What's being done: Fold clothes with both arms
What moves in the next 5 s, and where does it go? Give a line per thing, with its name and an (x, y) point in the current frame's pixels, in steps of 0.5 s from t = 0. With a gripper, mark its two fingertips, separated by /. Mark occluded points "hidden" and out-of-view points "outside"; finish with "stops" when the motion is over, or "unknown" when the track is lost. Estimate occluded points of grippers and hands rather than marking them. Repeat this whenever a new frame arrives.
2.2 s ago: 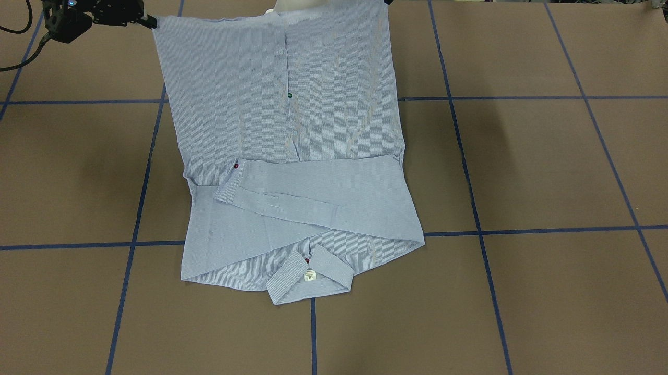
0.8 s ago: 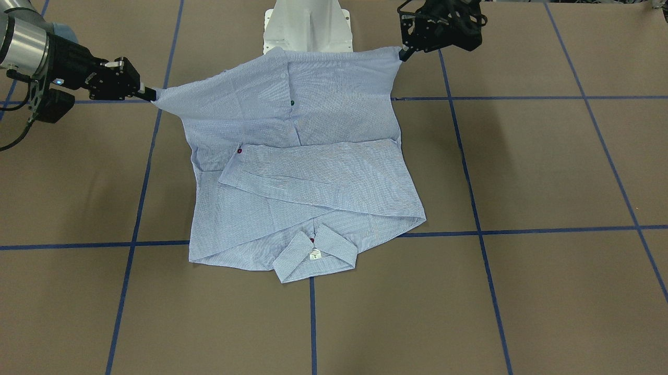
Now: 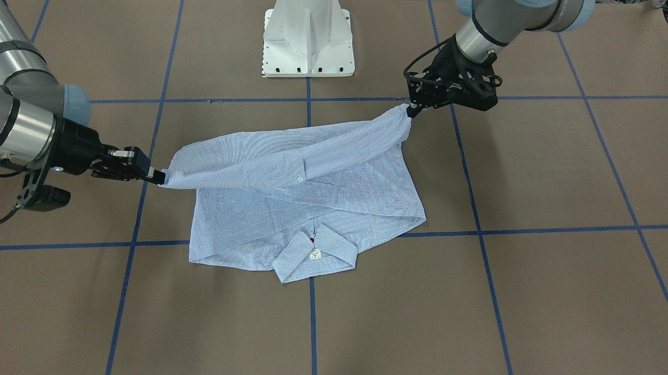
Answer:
robot's left gripper: (411, 122)/(411, 122) (432, 158)/(432, 158) (430, 193)/(430, 193) (434, 202)/(434, 201) (435, 205)/(435, 205) (445, 207)/(426, 204) (453, 204)/(420, 198) (451, 201)/(417, 194) stops
robot's right gripper: (165, 187)/(164, 187) (167, 205)/(167, 205) (165, 224)/(164, 224) (179, 242)/(179, 242) (184, 247)/(184, 247) (193, 250)/(171, 248) (196, 225)/(165, 225) (196, 177)/(167, 179) (201, 167)/(173, 170) (209, 165)/(184, 167) (204, 165)/(194, 167)

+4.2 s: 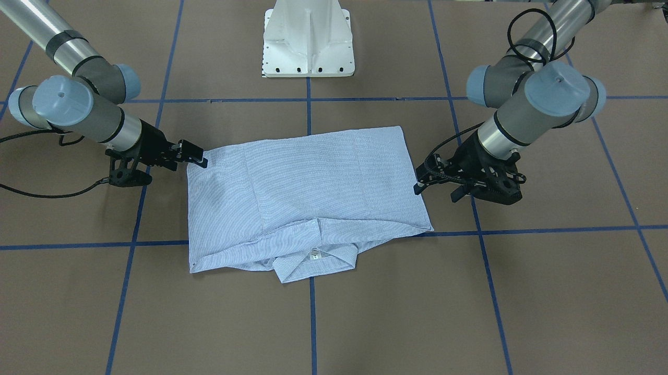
light blue striped shirt: (304, 200) (302, 199) (300, 198) (289, 182) (268, 152) (246, 121) stops
robot's left gripper: (450, 200)/(416, 192) (451, 200)/(417, 193) (451, 200)/(417, 193) (450, 199)/(417, 192) (447, 197)/(413, 190) (447, 196)/(413, 189) (442, 188)/(408, 179) (406, 146)/(375, 139) (367, 118)/(341, 120) (362, 109)/(338, 116) (363, 112)/(341, 118)
robot's right gripper: (206, 165)/(177, 169) (208, 165)/(188, 167) (199, 163)/(199, 163) (187, 128)/(187, 128) (181, 73)/(181, 73) (194, 24)/(194, 24) (206, 23)/(194, 29) (216, 36)/(191, 55) (210, 45)/(185, 67) (209, 50)/(184, 71) (208, 52)/(183, 73)

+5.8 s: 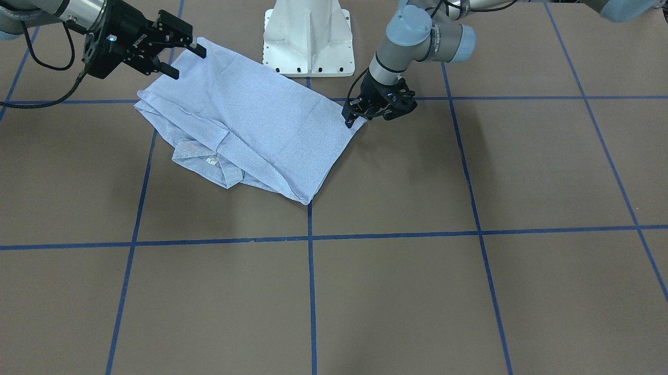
light blue striped shirt: (247, 122) (249, 124) (251, 127) (263, 144) (287, 176) (294, 191) (300, 206) (307, 220) stops
robot's left gripper: (367, 120)/(348, 126) (359, 122)/(353, 124) (353, 122)/(353, 122) (366, 156)/(366, 156) (378, 225)/(377, 225) (367, 283)/(367, 283) (364, 301)/(362, 301) (394, 295)/(362, 299) (423, 241)/(387, 243) (425, 174)/(389, 172) (411, 149)/(376, 146)
robot's right gripper: (206, 56)/(180, 76) (204, 57)/(179, 77) (200, 60)/(175, 80) (189, 67)/(164, 86) (179, 73)/(153, 92) (171, 77)/(146, 95) (167, 85)/(142, 101) (179, 108)/(151, 120) (220, 132)/(184, 139) (257, 173)/(218, 176) (275, 197)/(238, 198)

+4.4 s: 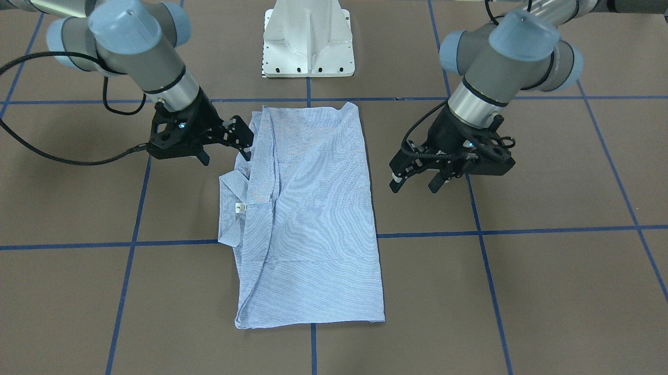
robot's left gripper: (429, 191)/(393, 190) (413, 152)/(378, 149) (407, 147)/(372, 144) (406, 147)/(371, 144) (404, 147)/(369, 144) (399, 145)/(364, 141) (393, 142)/(359, 138) (391, 141)/(357, 137) (385, 135)/(351, 132) (362, 116)/(333, 119) (366, 111)/(340, 116)
robot's right gripper: (249, 161)/(211, 165) (269, 192)/(231, 193) (281, 199)/(244, 199) (280, 194)/(244, 193) (277, 191)/(242, 190) (264, 186)/(227, 184) (246, 185)/(209, 183) (215, 194)/(176, 192) (215, 180)/(174, 181) (227, 143)/(187, 146) (244, 120)/(205, 122)

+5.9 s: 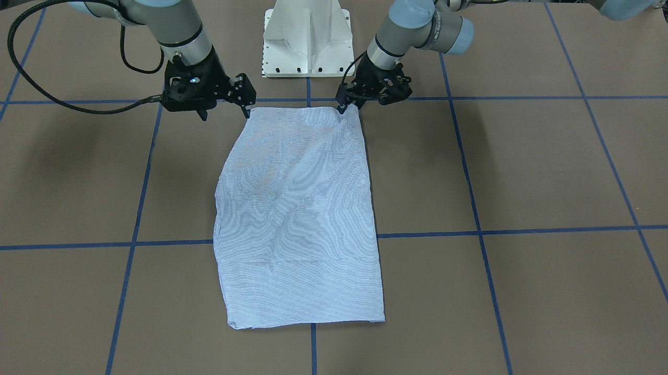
robot's right gripper: (247, 116)/(208, 119) (247, 116)/(208, 119) (246, 117)/(206, 119) (245, 117)/(206, 120) (245, 118)/(206, 120) (250, 115)/(211, 117) (263, 109)/(227, 110) (275, 109)/(245, 102) (270, 117)/(242, 104) (275, 125)/(247, 111) (275, 124)/(248, 110)

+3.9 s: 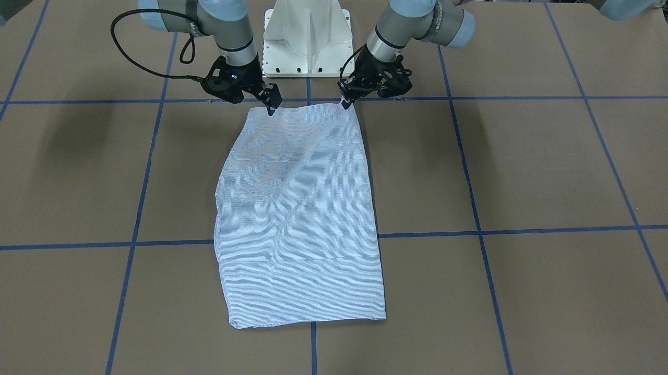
light blue striped shirt: (300, 220) (300, 220) (300, 220) (300, 220) (300, 220) (300, 220) (300, 219) (300, 216) (300, 213) (301, 210) (298, 176)
robot's left gripper: (344, 108)/(344, 108) (344, 108)/(344, 108) (344, 108)/(344, 108) (344, 109)/(344, 109) (344, 109)/(343, 109) (345, 111)/(344, 111) (345, 111)/(344, 111) (345, 111)/(344, 111) (344, 110)/(343, 110) (341, 96)/(341, 96) (339, 63)/(338, 63)
robot's right gripper: (270, 116)/(242, 103) (274, 124)/(246, 111) (275, 124)/(248, 111) (275, 122)/(247, 109) (271, 123)/(243, 110) (270, 123)/(246, 111) (269, 124)/(247, 113) (262, 122)/(257, 120) (262, 119)/(261, 118) (260, 106)/(259, 106) (261, 76)/(260, 75)

